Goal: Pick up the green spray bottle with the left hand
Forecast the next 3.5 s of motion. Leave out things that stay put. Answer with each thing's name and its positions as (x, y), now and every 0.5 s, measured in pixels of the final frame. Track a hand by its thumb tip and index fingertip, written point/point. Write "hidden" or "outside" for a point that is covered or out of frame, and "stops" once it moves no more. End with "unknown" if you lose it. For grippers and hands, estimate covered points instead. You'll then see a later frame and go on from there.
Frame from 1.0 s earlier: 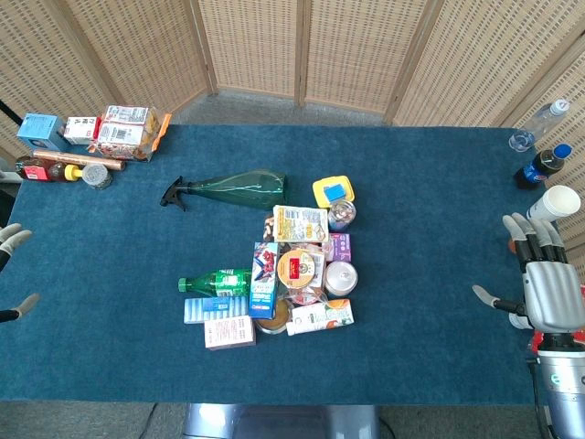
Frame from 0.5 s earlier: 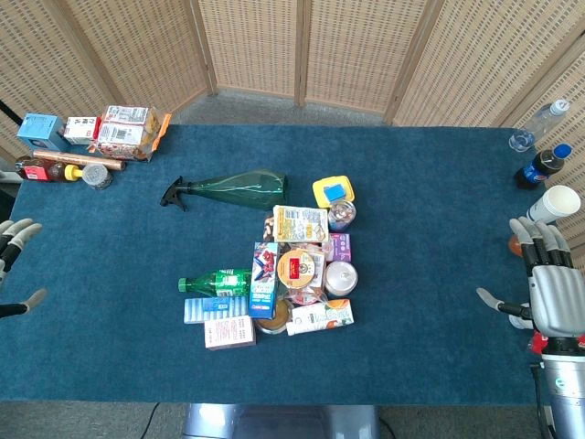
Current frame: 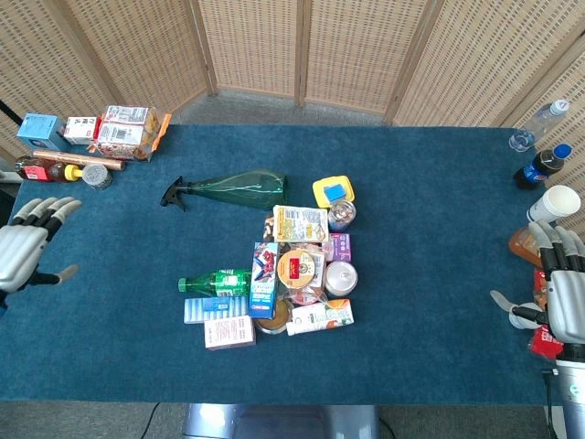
green spray bottle: (234, 189) (234, 189) (234, 189) (234, 189) (234, 189) (235, 194) (218, 183) (184, 170)
left robot hand: (77, 266)/(80, 202) (121, 235)/(130, 177) (163, 217)/(173, 164) (194, 210)/(203, 160) (211, 211)/(219, 170) (215, 212)/(217, 182) (197, 202)/(196, 172) (164, 197)/(158, 160)
right robot hand: (492, 292)/(531, 223) (514, 296)/(561, 230) (533, 300)/(582, 236) (551, 306)/(583, 242) (564, 312)/(583, 248) (566, 312)/(583, 248) (553, 308)/(583, 243) (537, 304)/(583, 239)

